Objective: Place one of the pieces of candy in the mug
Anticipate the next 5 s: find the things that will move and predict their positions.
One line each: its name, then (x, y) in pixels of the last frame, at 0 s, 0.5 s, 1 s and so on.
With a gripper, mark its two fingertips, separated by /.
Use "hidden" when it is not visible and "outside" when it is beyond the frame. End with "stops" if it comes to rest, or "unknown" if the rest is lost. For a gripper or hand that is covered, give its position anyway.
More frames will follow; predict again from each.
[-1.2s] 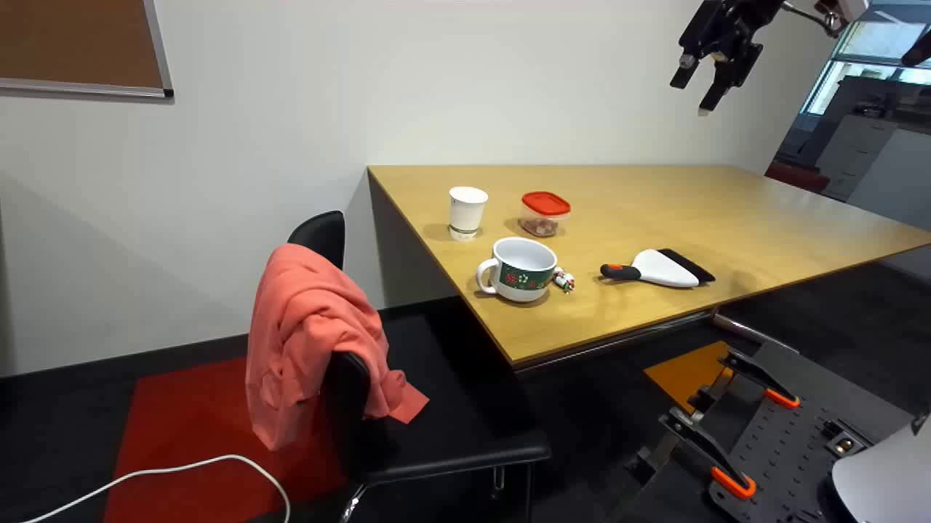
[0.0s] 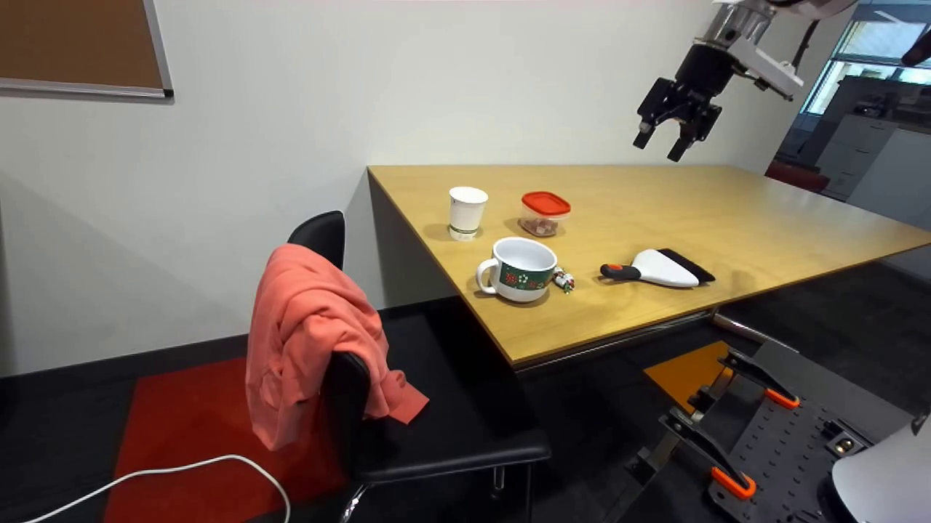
white wrapped candy with dark ends: (563, 276) (563, 276) (563, 276) (563, 276) (563, 276) (563, 276) (564, 275) (559, 255) (557, 226) (548, 222) hidden
gripper: (670, 160)/(639, 148) (634, 215)/(601, 210) (624, 231)/(590, 228) (606, 234)/(572, 229) (584, 249)/(549, 245) (566, 262)/(543, 260) (554, 265)/(549, 265) (549, 252)/(544, 251) (550, 217)/(545, 216) (536, 212)/(530, 212) (537, 229)/(529, 229)

